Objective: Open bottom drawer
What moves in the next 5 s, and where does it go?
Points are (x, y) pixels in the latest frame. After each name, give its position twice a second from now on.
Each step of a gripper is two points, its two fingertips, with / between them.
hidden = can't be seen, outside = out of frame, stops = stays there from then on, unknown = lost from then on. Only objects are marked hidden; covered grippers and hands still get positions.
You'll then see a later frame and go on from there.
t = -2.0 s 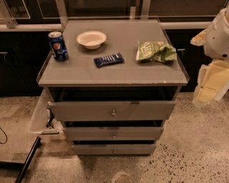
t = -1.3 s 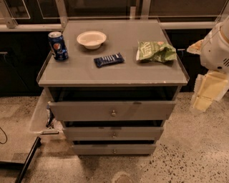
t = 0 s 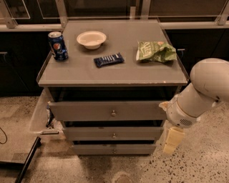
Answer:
robot gripper with yellow fingers: (160, 105)/(166, 154) (159, 107)/(165, 156) (156, 116)/(163, 163) (152, 124)/(158, 167) (145, 126)/(152, 168) (146, 127)/(152, 169) (147, 129)/(153, 170) (145, 126)/(151, 167) (143, 128)/(149, 168) (142, 132)/(147, 171) (140, 135)/(145, 173)

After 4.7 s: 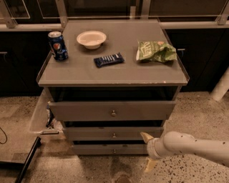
robot gripper with yellow fingers: (141, 133)/(146, 172) (140, 136)/(145, 173) (139, 139)/(144, 174) (139, 141)/(142, 175) (138, 142)/(140, 174) (137, 142)/(139, 174) (137, 142)/(137, 172) (137, 141)/(136, 169) (136, 141)/(135, 165) (135, 141)/(133, 161) (134, 141)/(132, 157)

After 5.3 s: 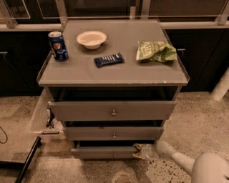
grey drawer with round knob: (114, 150) (114, 151) (114, 151) (114, 152) (114, 152) (114, 153) (114, 154) (114, 154) (114, 155) (114, 156) (114, 157)
robot gripper with yellow fingers: (133, 145)/(133, 155) (133, 147)/(133, 156) (133, 147)/(133, 157) (134, 148)/(133, 158) (134, 148)/(133, 158) (135, 150)/(134, 161) (135, 152)/(134, 162) (135, 152)/(134, 162) (135, 154)/(134, 164) (136, 156)/(135, 167) (137, 158)/(136, 168)

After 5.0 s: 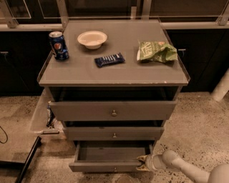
robot gripper with yellow fingers: (137, 158)/(136, 168) (137, 158)/(136, 168) (137, 158)/(136, 168) (138, 159)/(137, 170) (138, 162)/(138, 173) (139, 163)/(138, 174) (139, 164)/(138, 176) (139, 163)/(140, 178) (140, 157)/(146, 182) (141, 153)/(148, 182) (142, 149)/(150, 182)

